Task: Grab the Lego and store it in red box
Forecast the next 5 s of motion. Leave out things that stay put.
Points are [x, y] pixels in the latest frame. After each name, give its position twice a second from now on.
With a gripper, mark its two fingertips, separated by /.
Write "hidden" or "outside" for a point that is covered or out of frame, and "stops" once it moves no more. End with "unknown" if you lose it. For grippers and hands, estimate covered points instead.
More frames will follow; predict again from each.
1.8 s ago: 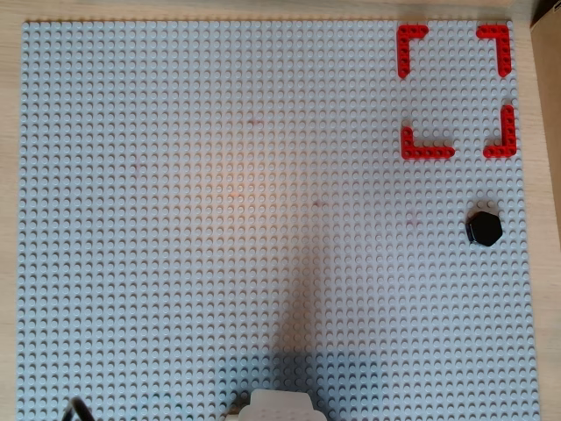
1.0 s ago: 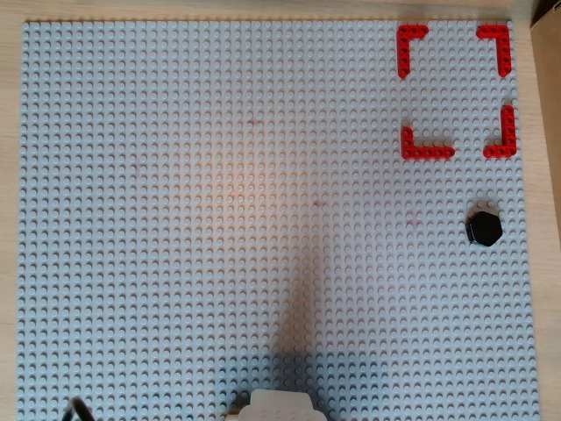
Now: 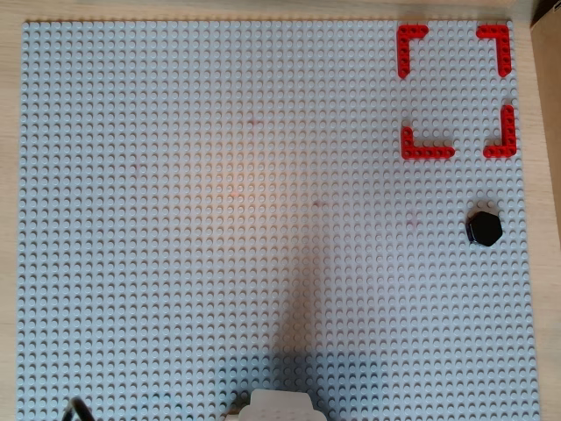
white robot gripper: outside outside outside outside outside [334, 336]/[378, 343] [500, 228]/[536, 250] [504, 218]/[536, 250] [500, 212]/[530, 251] [479, 213]/[509, 251] [471, 211]/[501, 247]

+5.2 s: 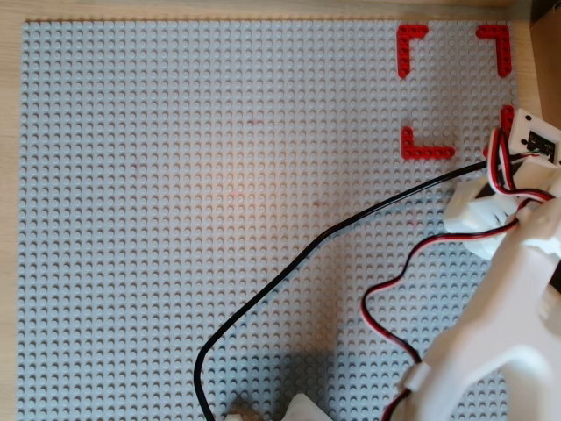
black hexagonal Lego piece: hidden [507, 227] hidden hidden hidden [496, 216] hidden hidden hidden hidden hidden
brown cardboard box: [549, 88] [552, 75] [554, 70] stops
white robot gripper: [470, 210]/[500, 246] [485, 207]/[515, 239] [488, 206]/[518, 238] [484, 207]/[514, 239] [486, 204]/[516, 235] [491, 193]/[522, 224] [479, 202]/[513, 228] [480, 204]/[512, 227] [481, 206]/[511, 226] [465, 183]/[496, 202] [449, 159]/[482, 177]

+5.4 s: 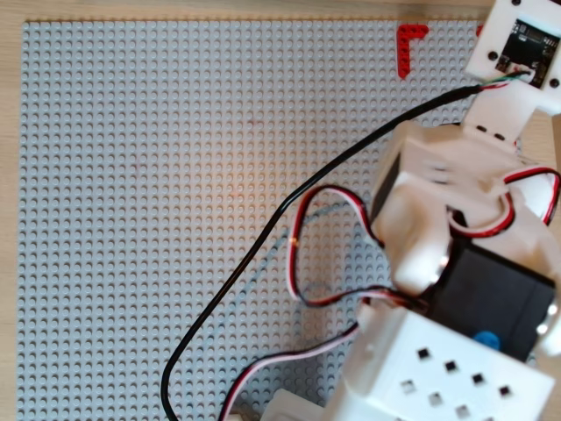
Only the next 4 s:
white robot gripper: [437, 140]/[470, 158] [448, 115]/[484, 133] [460, 89]/[499, 109] [450, 79]/[502, 101] [373, 123]/[469, 145] outside outside outside outside

